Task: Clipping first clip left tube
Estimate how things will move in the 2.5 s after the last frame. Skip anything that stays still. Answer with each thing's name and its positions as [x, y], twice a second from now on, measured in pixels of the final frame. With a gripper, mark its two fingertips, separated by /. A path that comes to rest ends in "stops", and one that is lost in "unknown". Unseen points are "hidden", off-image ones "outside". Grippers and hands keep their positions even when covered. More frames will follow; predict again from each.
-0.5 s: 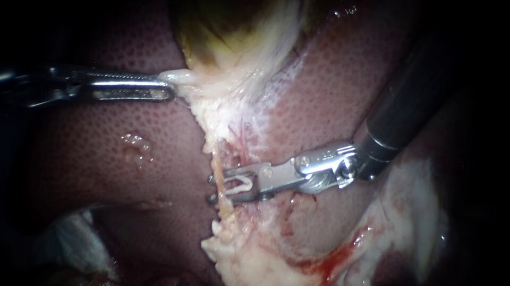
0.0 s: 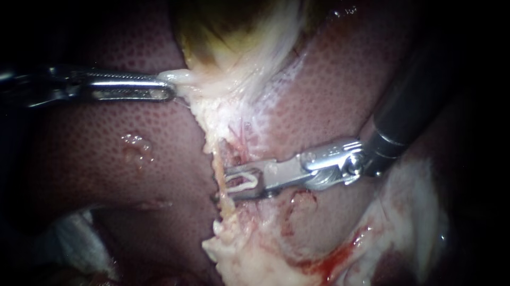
white surgical clip: [242, 180] [258, 174] [251, 181] [236, 194] [226, 202] [224, 203]
right gripper: [218, 174]/[218, 196] [233, 166]/[233, 192] [226, 172]/[226, 201] [212, 184]/[212, 215] [201, 193]/[203, 222] [198, 195]/[201, 223]

